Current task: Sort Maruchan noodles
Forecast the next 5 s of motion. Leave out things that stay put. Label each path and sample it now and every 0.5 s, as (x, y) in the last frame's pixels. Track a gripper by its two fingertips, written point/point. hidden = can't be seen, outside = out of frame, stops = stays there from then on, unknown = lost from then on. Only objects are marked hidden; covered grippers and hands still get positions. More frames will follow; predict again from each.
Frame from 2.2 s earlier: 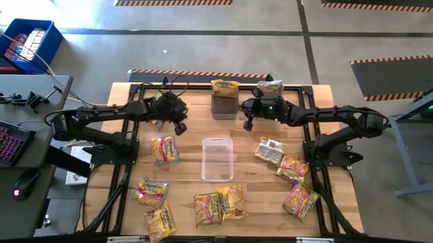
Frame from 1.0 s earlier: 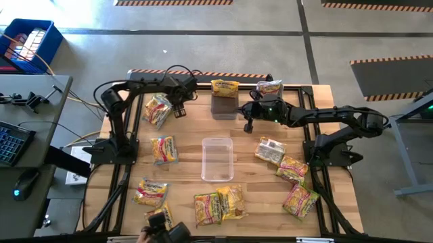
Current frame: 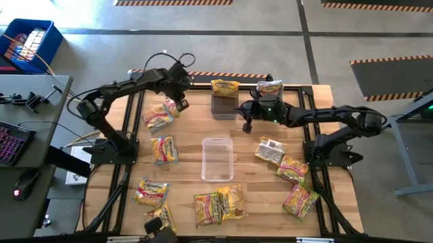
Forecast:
pink ramen packet: (172, 105) (185, 101) (198, 97) (201, 82) (203, 72) (201, 71) (201, 74) (208, 79) (207, 89) (207, 93) (206, 94)
robot's left gripper: (183, 98)/(183, 98) (191, 91)/(191, 91) (200, 85)/(200, 85) (204, 80)/(204, 80) (207, 78)/(207, 78) (208, 77)/(208, 77) (200, 69)/(201, 72) (186, 84)/(187, 87) (189, 95)/(189, 99) (191, 92)/(191, 102) (203, 91)/(203, 102)
robot's right gripper: (233, 110)/(233, 110) (217, 110)/(220, 103) (198, 97)/(205, 89) (199, 87)/(208, 82) (203, 81)/(213, 76) (205, 78)/(208, 75) (204, 81)/(207, 78) (212, 82)/(214, 79) (213, 95)/(212, 91) (212, 98)/(212, 94) (212, 99)/(211, 95)

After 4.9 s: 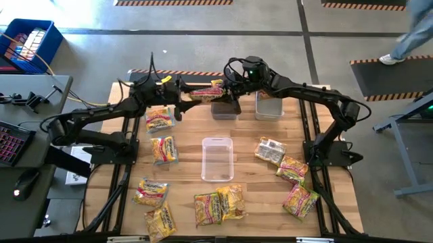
pink ramen packet: (206, 95) (206, 93) (207, 99) (211, 105) (214, 107) (214, 109) (214, 114) (215, 122) (216, 129) (217, 136) (217, 140)
robot's left gripper: (202, 90)/(202, 101) (205, 95)/(205, 100) (204, 100)/(204, 104) (208, 108)/(208, 112) (210, 109)/(210, 113) (210, 110)/(210, 113) (207, 107)/(207, 113) (195, 110)/(196, 116) stops
robot's right gripper: (212, 99)/(211, 95) (211, 99)/(210, 94) (220, 97)/(221, 86) (220, 106)/(221, 93) (214, 113)/(215, 101) (214, 118)/(215, 108) (215, 113)/(215, 110) (219, 134)/(218, 130) (217, 152)/(217, 148) (218, 146)/(218, 143) (219, 146)/(219, 143)

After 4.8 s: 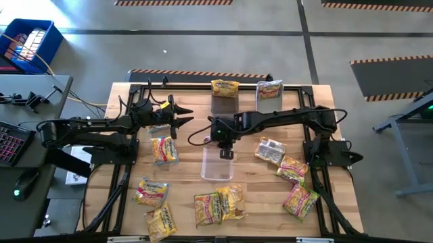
robot's right gripper: (218, 145)/(219, 142) (219, 145)/(219, 142) (218, 147)/(218, 139) (219, 145)/(220, 136) (224, 142)/(226, 136) (225, 141)/(226, 139) (227, 142)/(229, 134) (227, 138)/(228, 137) (228, 141)/(228, 141) stops

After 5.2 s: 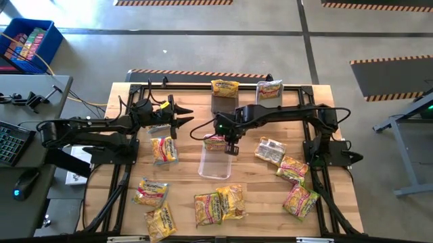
yellow ramen packet: (231, 202) (231, 202) (231, 202) (231, 202) (232, 204) (236, 202) (242, 198) (245, 196) (247, 195) (246, 195) (246, 198)
robot's right gripper: (227, 140)/(227, 140) (232, 141)/(232, 141) (240, 165)/(240, 165) (236, 190)/(237, 184) (235, 194)/(236, 188) (239, 193)/(239, 193) (258, 188)/(259, 188) (260, 183)/(266, 178) (251, 186)/(257, 182) (247, 184)/(252, 180) (244, 189)/(248, 184)

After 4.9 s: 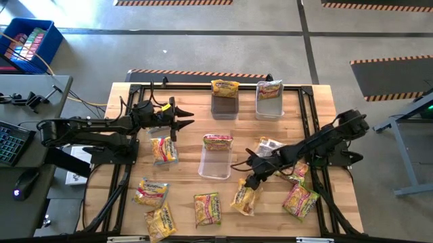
yellow ramen packet: (246, 197) (247, 199) (246, 196) (247, 197) (248, 198) (253, 200) (255, 181) (256, 153) (249, 125) (234, 107) (232, 101)
robot's left gripper: (194, 116)/(195, 121) (194, 116)/(195, 121) (194, 116)/(195, 121) (194, 115)/(195, 121) (194, 116)/(195, 121) (194, 116)/(195, 121) (194, 116)/(195, 121) (194, 116)/(195, 121) (201, 120)/(201, 125) (203, 114)/(204, 119) (207, 95)/(209, 105)
robot's right gripper: (245, 187)/(250, 182) (244, 187)/(246, 184) (252, 174)/(252, 173) (242, 183)/(244, 177) (240, 191)/(241, 182) (243, 190)/(243, 187) (255, 165)/(255, 165) (264, 139)/(264, 139) (258, 117)/(258, 117) (241, 97)/(241, 97) (238, 87)/(238, 87)

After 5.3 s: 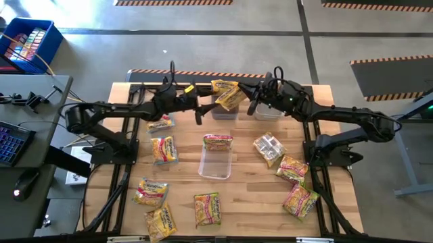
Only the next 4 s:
yellow ramen packet: (231, 97) (230, 92) (224, 88) (218, 85) (218, 82) stops
robot's left gripper: (217, 93)/(219, 103) (221, 91)/(223, 97) (214, 81)/(214, 81) (211, 73)/(211, 73) (212, 69)/(212, 69) (212, 67)/(212, 67) (212, 66)/(212, 66) (211, 67)/(211, 67) (210, 76)/(210, 76)
robot's right gripper: (238, 84)/(238, 84) (239, 83)/(239, 83) (241, 78)/(241, 78) (234, 85)/(235, 83) (230, 90)/(233, 81) (228, 89)/(232, 80) (225, 87)/(227, 79) (227, 82)/(227, 81) (232, 78)/(232, 78)

